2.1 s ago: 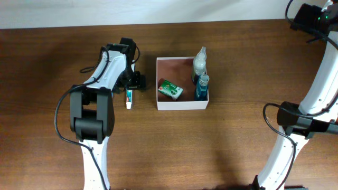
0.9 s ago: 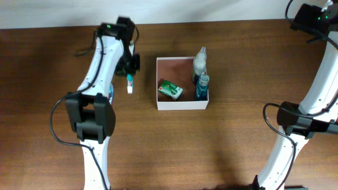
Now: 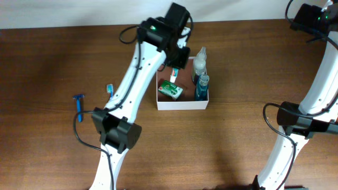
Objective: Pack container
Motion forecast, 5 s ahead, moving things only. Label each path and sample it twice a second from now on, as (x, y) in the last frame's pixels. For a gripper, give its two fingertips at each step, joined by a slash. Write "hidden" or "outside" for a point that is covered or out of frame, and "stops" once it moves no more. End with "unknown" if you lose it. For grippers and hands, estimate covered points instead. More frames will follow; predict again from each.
small toothpaste tube: (176, 66) (173, 79) (188, 85) stops
blue and white toothbrush: (109, 107) (109, 107) (109, 107) hidden hidden hidden (109, 107) (109, 107) (109, 107) (107, 107) (121, 92)
robot's left gripper: (176, 62)/(180, 64) (172, 74)/(177, 76) (169, 77)/(178, 80) (139, 48)/(159, 52) (86, 55)/(107, 52) (90, 93)/(109, 89) (97, 108)/(115, 105) (98, 113)/(115, 109) (98, 113)/(115, 110) (108, 112)/(108, 111) (103, 83)/(104, 83)

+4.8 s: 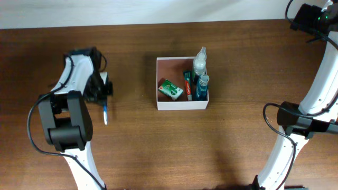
blue and white toothbrush: (105, 103) (146, 75) (164, 69) (168, 76) (173, 80) (178, 83) (184, 84) stops
robot's left gripper: (106, 106)/(106, 106) (133, 57)/(134, 57) (173, 62)/(174, 62) (170, 78)/(171, 78) (171, 78)/(172, 78) (169, 83)/(171, 84) (167, 81)/(174, 85) (145, 41)/(167, 49) (85, 58)/(112, 56) (62, 85)/(88, 76) (71, 100)/(94, 91)

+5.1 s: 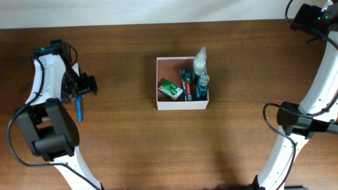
blue disposable razor: (79, 107) (79, 107) (81, 107) (83, 106) (86, 106) (114, 90) (142, 74) (162, 66) (168, 72) (171, 79) (168, 78)
robot's left gripper: (73, 103)/(96, 95) (74, 109)/(95, 103) (77, 113)/(98, 108) (81, 111)/(94, 108) (87, 110)/(87, 110) (87, 100)/(88, 100) (136, 62)/(137, 62) (165, 64)/(166, 65) (167, 74)/(168, 74) (171, 79)/(172, 80) (169, 79)/(170, 79)

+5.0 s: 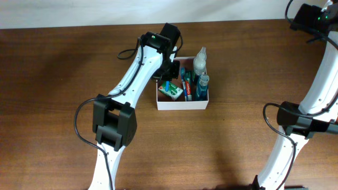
robot's left gripper: (169, 79)/(170, 79) (167, 85)/(169, 85) (165, 84)/(172, 84) (162, 61)/(177, 63) (135, 33)/(166, 41) (103, 25)/(138, 31) (118, 28)/(151, 34) (114, 28)/(148, 37) (94, 38)/(131, 49) (74, 79)/(110, 84) (80, 115)/(113, 118)

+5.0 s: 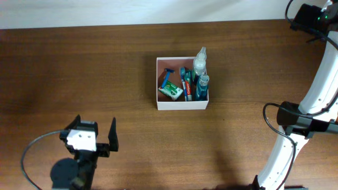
robot's left gripper: (81, 116)/(113, 119) (81, 123)/(113, 125) (85, 122)/(115, 123) (88, 121)/(117, 122) stops
robot's right gripper: (297, 24)/(328, 36) (297, 24)/(328, 36) (297, 24)/(328, 36) (297, 24)/(328, 36) (297, 24)/(328, 36) (297, 24)/(328, 36) (297, 24)/(328, 36) (300, 25)/(331, 36) (317, 20)/outside (294, 64)/(327, 78) (262, 98)/(292, 103)

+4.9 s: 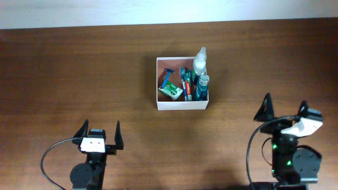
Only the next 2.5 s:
robot's right gripper: (267, 95)/(297, 102) (256, 104)/(285, 107) (256, 106)/(285, 109) (249, 108)/(276, 111) (245, 112)/(271, 116) (245, 112)/(271, 116)

